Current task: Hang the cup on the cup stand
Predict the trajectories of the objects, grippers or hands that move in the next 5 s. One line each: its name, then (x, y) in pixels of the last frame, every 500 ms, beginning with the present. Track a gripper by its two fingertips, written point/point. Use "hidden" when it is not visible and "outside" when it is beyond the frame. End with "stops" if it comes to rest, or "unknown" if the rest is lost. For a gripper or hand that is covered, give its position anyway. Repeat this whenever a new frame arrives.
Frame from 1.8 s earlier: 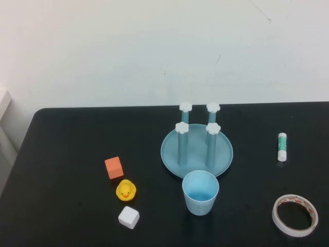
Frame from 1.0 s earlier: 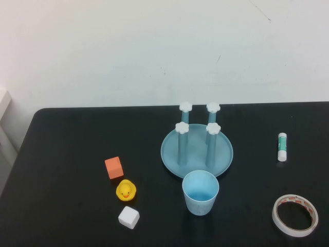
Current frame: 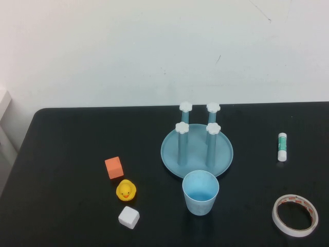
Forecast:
light blue plastic cup: (200, 192) (200, 192) (200, 192) (200, 192) (200, 192) (202, 195) (203, 198) (169, 149) (78, 143) (27, 171) (12, 196)
robot's left gripper: outside outside outside outside outside outside outside outside (15, 198)/outside (14, 197)/outside (9, 194)/outside
robot's right gripper: outside outside outside (304, 169)/(304, 169) (218, 164)/(225, 157) (204, 187)/(218, 176) (210, 189)/(213, 187) (185, 147)/(185, 146) (93, 121)/(94, 120) (20, 147)/(21, 145) (3, 182)/(3, 180)

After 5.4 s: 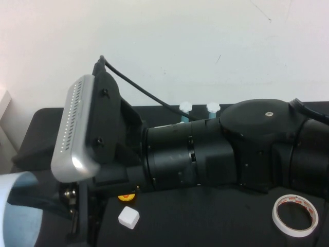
light blue plastic cup: (5, 214) (0, 188) (42, 107) (124, 62) (182, 75) (185, 90) (186, 97) (186, 97) (187, 97) (189, 96) (196, 96)
robot's left gripper: (1, 190)/outside outside (23, 60)/(62, 80) (140, 28)/(161, 48) (195, 63)/(210, 81) (197, 72)/(209, 92) (193, 80)/(205, 100) (196, 81)/(208, 100) (196, 81)/(208, 100) (196, 80)/(208, 99) (212, 96)/(215, 120)
robot's right gripper: (2, 195)/(13, 165) (66, 233)/(74, 186) outside outside outside outside outside outside outside outside outside

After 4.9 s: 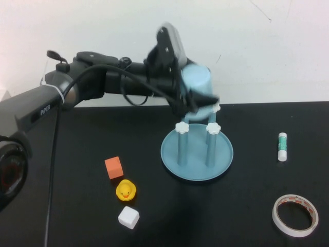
light blue plastic cup: (198, 93) (186, 109) (180, 130) (179, 137) stops
robot's left gripper: (210, 78)/(218, 100) (201, 96)/(209, 115) (192, 108)/(205, 125) (194, 105)/(205, 123) (152, 21)/(153, 22) outside outside outside outside outside outside

